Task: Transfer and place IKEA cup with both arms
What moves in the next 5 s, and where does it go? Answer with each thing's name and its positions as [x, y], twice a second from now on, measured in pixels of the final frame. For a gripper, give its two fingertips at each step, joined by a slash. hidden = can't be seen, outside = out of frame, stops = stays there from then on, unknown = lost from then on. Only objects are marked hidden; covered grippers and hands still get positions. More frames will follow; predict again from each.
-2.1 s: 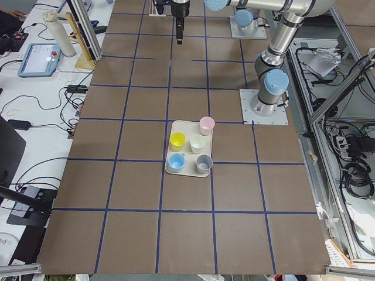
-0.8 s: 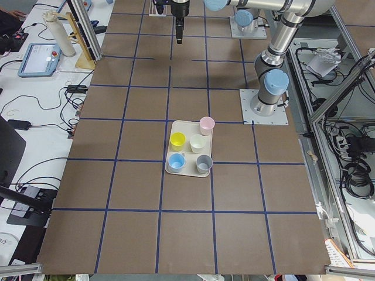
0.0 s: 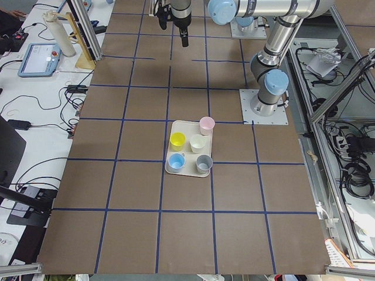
robot's left gripper: [185, 46]/[183, 29] [188, 39]/[183, 21] [190, 24]/[182, 8] [197, 8]/outside [197, 5]/outside [196, 3]/outside outside outside outside stops

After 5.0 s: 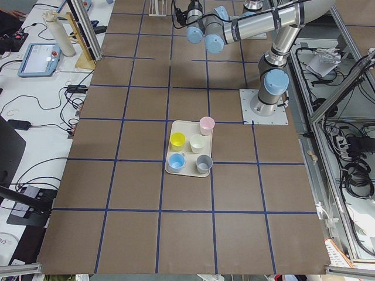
light blue cup: hidden hidden hidden hidden [184, 94] [178, 114] [178, 117] [178, 120] stops
robot's left gripper: outside [190, 11]/[190, 10] [189, 44]/[189, 43] [187, 76]/[187, 76] [180, 103]/[181, 103] [176, 121]/[176, 121] [177, 125]/[177, 125] [177, 127]/[177, 126] [177, 127]/[178, 126] [176, 131]/[178, 122] [168, 110]/[170, 99]
robot's right gripper: outside outside outside outside/[182, 3] outside outside outside outside outside outside outside

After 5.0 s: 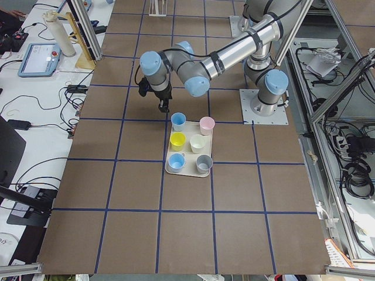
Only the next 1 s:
robot's left gripper: [169, 112]/[171, 101] [168, 62]/[169, 51] [178, 39]/[179, 28]

